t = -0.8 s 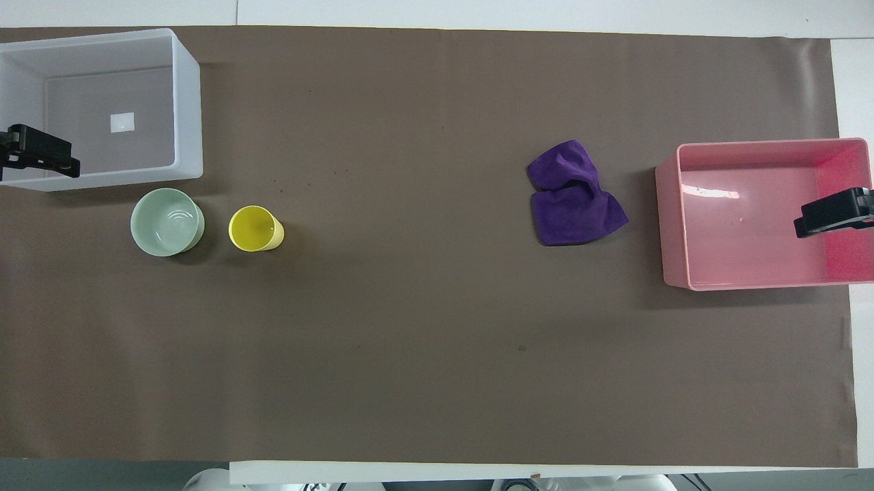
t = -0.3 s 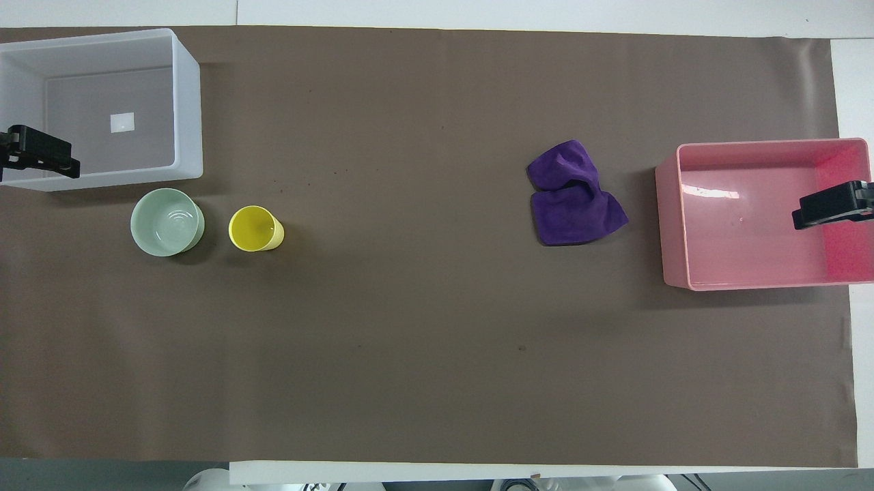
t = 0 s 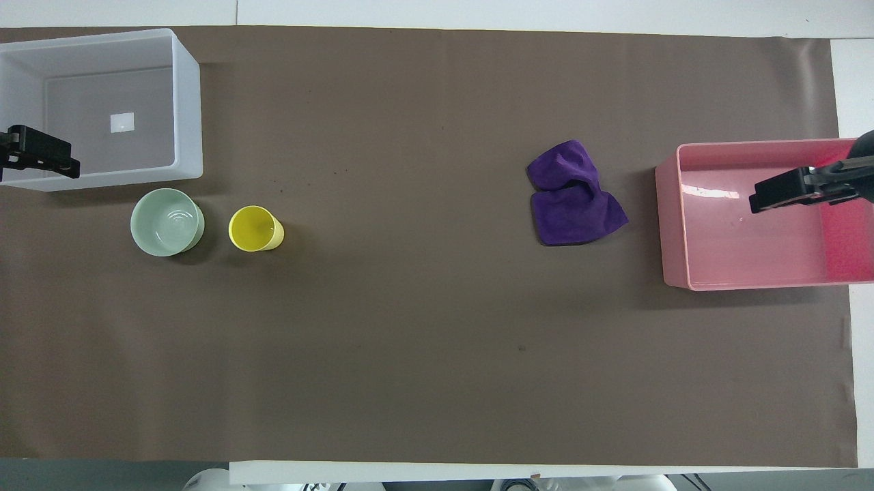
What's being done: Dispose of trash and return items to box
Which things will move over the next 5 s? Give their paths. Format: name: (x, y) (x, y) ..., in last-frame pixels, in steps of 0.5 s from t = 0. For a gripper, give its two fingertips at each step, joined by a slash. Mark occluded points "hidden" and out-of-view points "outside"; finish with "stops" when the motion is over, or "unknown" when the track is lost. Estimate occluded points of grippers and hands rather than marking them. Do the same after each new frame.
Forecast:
pale green bowl: (168, 222) (168, 222) (168, 222) (168, 222) (171, 221) (103, 164) (99, 100) (126, 111) (134, 117) stops
purple cloth: (574, 196) (574, 196) (574, 196) (574, 196) (574, 195) (589, 186) (662, 181) (771, 194) (786, 218) (743, 232) (733, 235)
robot's left gripper: (69, 169)/outside (69, 169)/outside (96, 193)/(34, 201) (150, 225)/(100, 234) (150, 229)/(140, 231) (60, 179)/(58, 180) (54, 106)/(53, 107) (108, 125)/(99, 129) (110, 110)/(59, 128) (241, 204)/(191, 218) (242, 230)/(228, 235)
robot's right gripper: (830, 197)/(758, 205) (688, 173)/(630, 185) (632, 166)/(582, 179) (601, 172)/(559, 184) (578, 183)/(572, 185) (602, 178)/(599, 179) (676, 172)/(673, 172) (812, 183)/(809, 184) (820, 213)/(817, 213) (782, 222)/(764, 223) (818, 205)/(759, 210)

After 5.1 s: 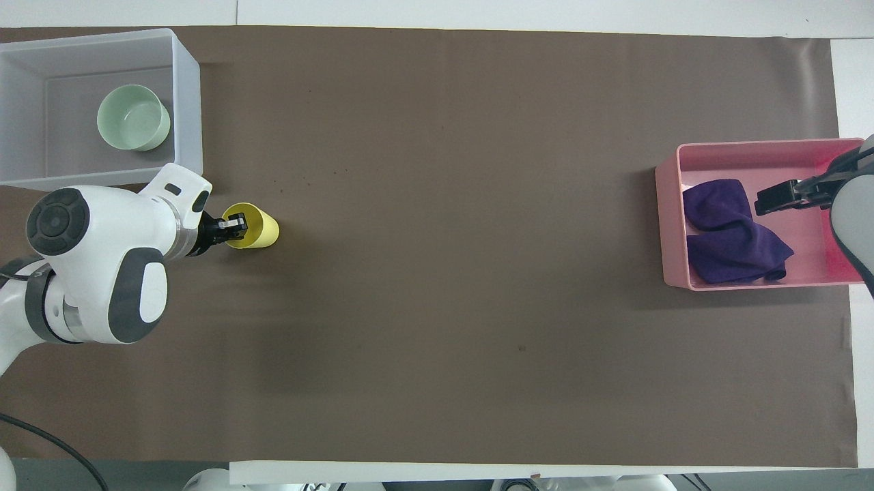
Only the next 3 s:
yellow cup: (250, 226) (200, 178) (60, 107) (105, 112) (120, 114) stops
robot's left gripper: (239, 231)/(230, 234) (172, 180)/(171, 181) (39, 120)/(37, 121) (91, 119)/(89, 120) (99, 118)/(94, 120) (118, 124)/(71, 138) (112, 180)/(45, 190)
robot's right gripper: (820, 202)/(760, 208) outside/(805, 206) outside/(822, 233) outside/(809, 229) (847, 222)/(771, 224) (834, 225)/(760, 228) (834, 227)/(759, 229)

